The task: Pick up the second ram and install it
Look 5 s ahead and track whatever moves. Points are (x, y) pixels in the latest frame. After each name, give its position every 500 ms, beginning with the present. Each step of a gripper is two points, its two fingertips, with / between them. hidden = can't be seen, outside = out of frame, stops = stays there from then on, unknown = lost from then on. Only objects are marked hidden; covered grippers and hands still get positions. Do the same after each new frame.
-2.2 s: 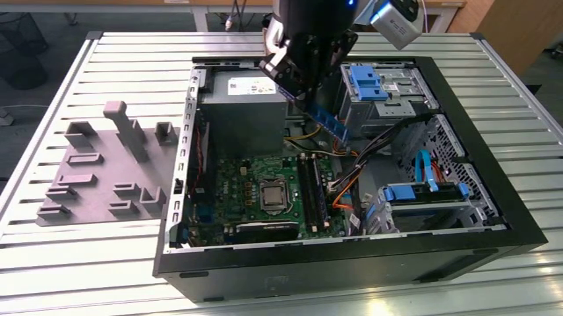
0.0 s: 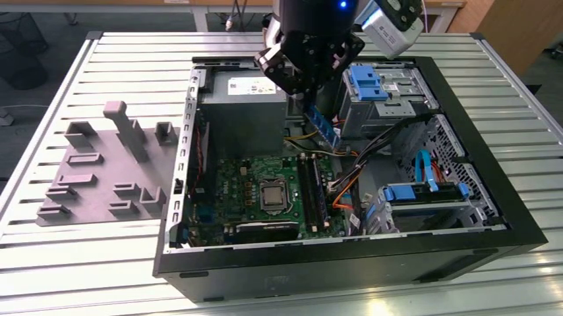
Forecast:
blue RAM stick: (312, 111) (312, 112) (312, 112) (312, 112) (311, 113) (311, 114) (311, 115) (311, 115) (311, 117) (311, 123) (311, 125)

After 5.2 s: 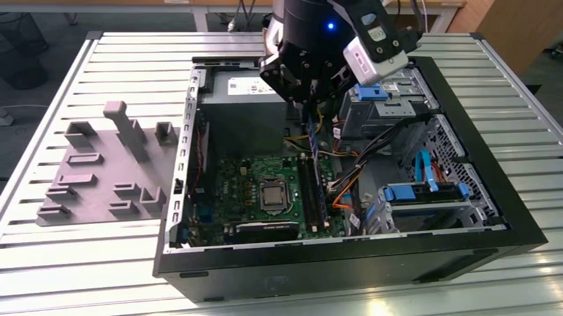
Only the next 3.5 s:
blue RAM stick: (311, 126) (311, 126) (311, 126) (311, 128) (311, 130) (311, 133) (312, 136) (312, 142)
gripper: (307, 124)/(304, 124) (307, 124)/(304, 124) (307, 124)/(304, 124) (307, 125)/(304, 125) (307, 127)/(304, 127) (307, 131)/(304, 131) (307, 135)/(305, 135) (307, 139)/(304, 139)

